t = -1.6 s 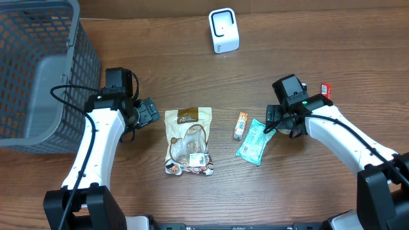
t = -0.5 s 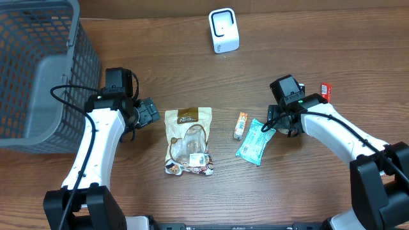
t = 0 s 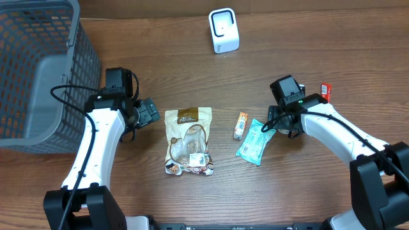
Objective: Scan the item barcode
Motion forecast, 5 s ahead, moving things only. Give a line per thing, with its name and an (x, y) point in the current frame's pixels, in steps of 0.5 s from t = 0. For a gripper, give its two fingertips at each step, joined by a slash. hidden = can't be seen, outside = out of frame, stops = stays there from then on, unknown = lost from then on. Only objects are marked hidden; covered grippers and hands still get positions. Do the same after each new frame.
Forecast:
robot's right gripper: (274, 121)/(299, 122) (275, 124)/(299, 124) (273, 126)/(299, 127) (279, 103)/(311, 108) (274, 115)/(305, 119) (273, 122)/(301, 125) (273, 124)/(299, 128) (277, 124)/(296, 127) (279, 116)/(298, 118) (275, 74)/(295, 76) (263, 33)/(283, 34)

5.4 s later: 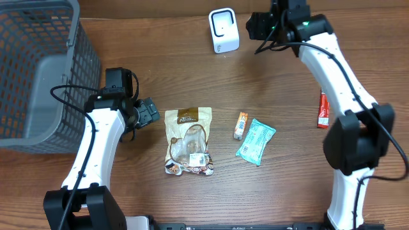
small jar with green lid: hidden (241, 16) (231, 8) (225, 10) (222, 11) (219, 8) (227, 4) (228, 4) hidden hidden hidden
robot's right gripper: (246, 28)/(264, 28) (226, 25)/(241, 25) (220, 9)/(236, 8) (212, 13)/(228, 11) (210, 16)/(225, 14) (208, 12)/(223, 9) (216, 4)/(232, 3) (217, 5)/(233, 3) outside (292, 74)/(313, 70) (295, 108)/(313, 106)

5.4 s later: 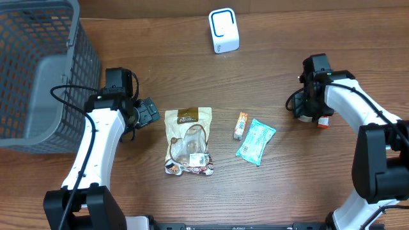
small jar with green lid: (307, 109) (312, 108) (316, 108) (319, 107) (318, 105) (318, 102) stops
red stick packet: (325, 105) (328, 106) (331, 106) (335, 107) (336, 106) (337, 105) (337, 105) (337, 105) (337, 105) hidden hidden
robot's right gripper: (294, 113)/(312, 112) (296, 113)/(314, 111) (312, 114)/(331, 114) (304, 110)/(322, 110) (309, 107)/(328, 108) (303, 106)/(321, 108) (299, 107)/(327, 110) (302, 97)/(332, 100) (277, 90)/(306, 91) (253, 102)/(266, 102) (263, 117)/(263, 117)

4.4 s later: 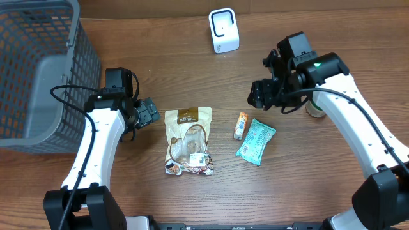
small orange packet: (240, 126) (240, 126) (240, 126) (240, 126) (240, 126) (240, 126) (240, 126) (236, 126) (228, 124) (223, 122) (223, 122)
robot's right gripper: (251, 102)/(272, 101) (263, 113)/(263, 113) (264, 118)/(264, 118) (264, 118)/(264, 118) (267, 116)/(267, 116) (256, 127)/(256, 127) (247, 129)/(247, 129) (241, 129)/(241, 129) (230, 120)/(233, 121) (231, 118)/(235, 120) (229, 124)/(235, 127)

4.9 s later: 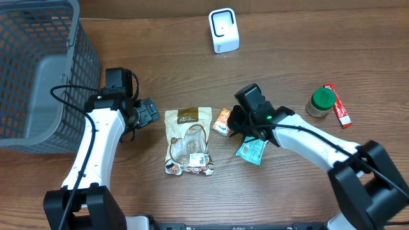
small orange packet: (223, 122) (222, 121) (221, 121) (221, 121) (221, 121) (220, 121) (227, 120) (237, 114) (249, 109) (263, 110) (260, 107)
robot's right gripper: (228, 122)/(234, 125) (228, 123)/(234, 126) (224, 119)/(231, 123) (224, 119)/(231, 123) (226, 120)/(232, 123) (225, 123)/(231, 125) (231, 123)/(231, 123) (245, 105)/(245, 105) (255, 104)/(255, 104) (273, 103)/(273, 103) (272, 101)/(272, 101)

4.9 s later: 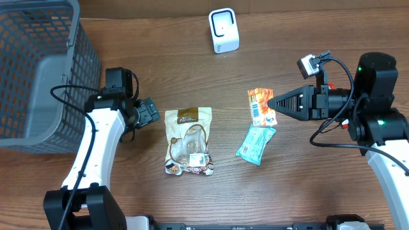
small orange packet: (262, 107) (255, 104) (249, 102) (244, 103) (248, 51) (246, 21) hidden hidden hidden hidden hidden
robot's right gripper: (272, 101)/(272, 101) (272, 101)/(272, 101) (254, 102)/(254, 102) (247, 110)/(247, 110) (261, 46)/(261, 46) (256, 20)/(256, 20) (223, 19)/(223, 19) (224, 15)/(224, 15) (224, 23)/(224, 23) (224, 24)/(224, 24) (230, 31)/(230, 31)

